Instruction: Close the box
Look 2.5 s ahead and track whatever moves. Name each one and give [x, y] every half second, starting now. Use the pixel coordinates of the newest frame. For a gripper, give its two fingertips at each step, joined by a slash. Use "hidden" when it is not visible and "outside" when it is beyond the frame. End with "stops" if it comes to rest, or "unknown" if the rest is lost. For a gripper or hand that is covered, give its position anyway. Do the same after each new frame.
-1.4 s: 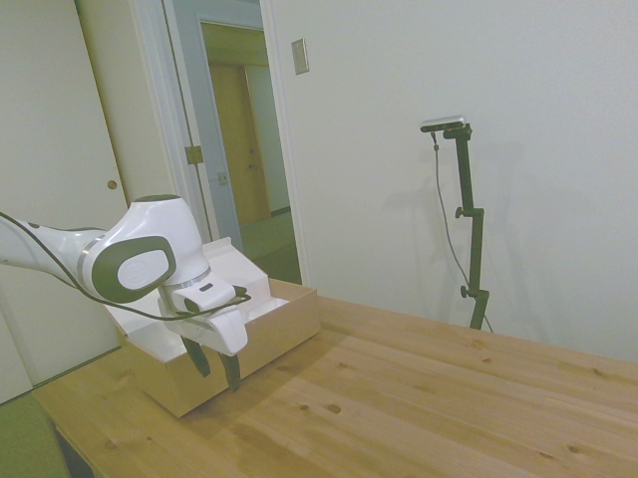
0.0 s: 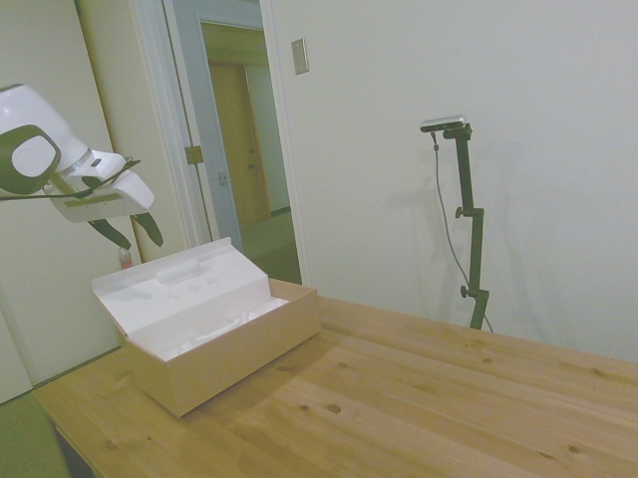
brown cardboard box with white interior: [207, 322] [207, 322] [207, 322] [208, 320] [214, 327] [223, 341]
gripper: [159, 241]/[129, 244] [142, 243]/[114, 252] [131, 257]/[106, 270] [150, 264]/[128, 277] [187, 222]/[165, 235] [267, 302]/[238, 303]

